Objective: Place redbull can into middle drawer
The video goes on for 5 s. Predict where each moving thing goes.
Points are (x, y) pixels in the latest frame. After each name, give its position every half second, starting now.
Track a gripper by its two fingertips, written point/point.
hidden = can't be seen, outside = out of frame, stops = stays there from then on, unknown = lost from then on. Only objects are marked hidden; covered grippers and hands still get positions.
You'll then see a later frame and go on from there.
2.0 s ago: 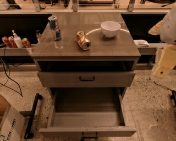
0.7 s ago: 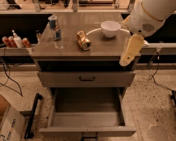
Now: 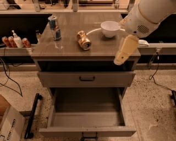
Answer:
robot gripper with yellow fingers: (117, 63)/(119, 24) (101, 55)/(109, 20) (91, 48)/(100, 16) (82, 42)/(92, 12) (75, 36)/(84, 7) (72, 38)/(81, 10) (68, 39)/(77, 13) (65, 39)/(74, 14) (61, 38)/(70, 14) (53, 36)/(62, 13) (45, 35)/(53, 14)

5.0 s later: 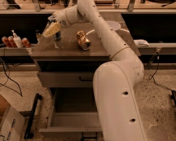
blue and silver Red Bull can: (55, 28) (53, 28) (55, 27) (59, 25) (62, 27) (65, 29) (70, 35) (73, 50) (75, 64) (77, 70) (77, 72)
robot gripper with yellow fingers: (45, 35)/(53, 14) (43, 30)/(50, 17) (47, 25)/(52, 17) (51, 24)/(55, 16) (54, 26)/(58, 17) (57, 28)/(60, 19) (62, 33)/(65, 23) (65, 48)/(68, 39) (66, 62)/(70, 54) (69, 67)/(73, 61) (69, 69)/(73, 63)

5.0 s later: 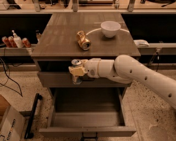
blue and silver Red Bull can: (77, 72) (78, 74) (79, 78) (80, 84) (82, 89) (84, 94) (84, 97) (85, 103) (87, 106) (88, 109) (88, 110)
robot gripper with yellow fingers: (69, 69)/(73, 63) (71, 71)/(75, 65) (72, 75)/(76, 70) (74, 81)/(78, 75) (76, 86)/(81, 81) (78, 91)/(82, 86) (78, 95)/(82, 90) (80, 101)/(84, 96) (81, 105)/(85, 99) (82, 107)/(87, 101) (81, 109)/(89, 100)

